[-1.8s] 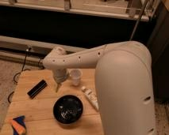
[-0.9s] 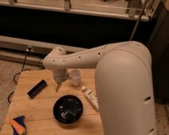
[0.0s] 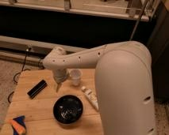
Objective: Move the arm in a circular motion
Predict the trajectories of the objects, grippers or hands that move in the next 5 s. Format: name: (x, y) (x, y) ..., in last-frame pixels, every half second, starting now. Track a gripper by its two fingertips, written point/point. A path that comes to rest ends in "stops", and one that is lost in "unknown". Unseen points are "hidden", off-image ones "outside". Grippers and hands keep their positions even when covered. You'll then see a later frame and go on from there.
robot's right gripper: (57, 90)/(70, 80) (60, 87)/(65, 83) (55, 83)/(56, 83) (57, 70)/(58, 69) (74, 64)/(75, 63) (86, 80)/(87, 79) (69, 92)/(70, 92) (54, 90)/(55, 89) (54, 69)/(55, 68) (73, 60)/(74, 60) (91, 67)/(92, 66)

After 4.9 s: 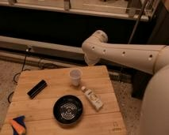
robot's right gripper: (89, 64)/(90, 64) (83, 84)/(84, 83) (62, 95)/(63, 94) (47, 86)/(48, 85) (55, 70)/(55, 69) (75, 66)/(76, 65) (86, 71)/(87, 71) (75, 89)/(76, 88) (52, 94)/(53, 93) (43, 82)/(44, 81) (54, 67)/(55, 66)

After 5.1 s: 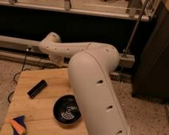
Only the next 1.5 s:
robot's right gripper: (59, 65)/(60, 64) (78, 65)/(79, 65) (88, 74)/(89, 74) (80, 85)/(81, 84)

